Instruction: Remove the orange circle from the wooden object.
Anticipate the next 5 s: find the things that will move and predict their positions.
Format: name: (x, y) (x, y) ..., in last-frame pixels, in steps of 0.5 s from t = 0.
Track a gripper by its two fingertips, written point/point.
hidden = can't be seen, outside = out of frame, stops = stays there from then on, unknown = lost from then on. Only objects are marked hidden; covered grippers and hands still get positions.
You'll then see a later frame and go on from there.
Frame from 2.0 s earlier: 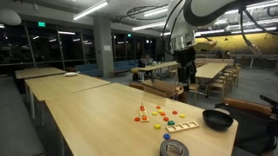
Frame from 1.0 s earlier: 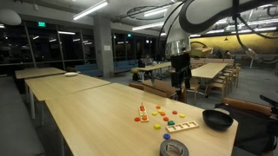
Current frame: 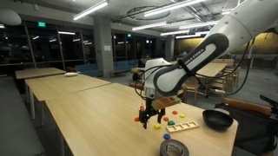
gripper: (159, 122)/(146, 127) (152, 125)/(140, 129) (147, 116)/(135, 118) (148, 116)/(136, 119) (145, 114)/(134, 116) (144, 111)/(134, 112) (144, 109)/(134, 110) stops

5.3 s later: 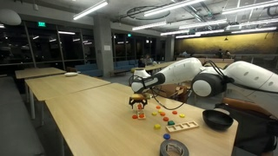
orange ring: (140, 107) (140, 107) (139, 107) (137, 107) (136, 107) (134, 106) (131, 103) (127, 105) (130, 116) (138, 129) (146, 137)
red-orange ring: (140, 106) (140, 106) (139, 106) (137, 106) (135, 106) (133, 106) stops
gripper: (143, 108)/(133, 108) (143, 108)/(133, 108) (143, 107)/(133, 108) (140, 108)/(135, 108) (139, 108)/(135, 108) (137, 106)/(133, 106) (134, 103)/(130, 103) (129, 104)/(124, 104) (132, 116)/(126, 117) (141, 129)/(136, 130) (150, 137)/(144, 139)

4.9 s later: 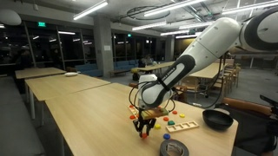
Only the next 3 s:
orange ring: (144, 136) (152, 142) (153, 144) stops
gripper: (147, 135)/(141, 136) (155, 141)/(149, 143) (158, 143)/(149, 146) (158, 135)/(145, 140) (163, 115)/(151, 120) (181, 95)/(175, 100) (194, 89)/(194, 93)

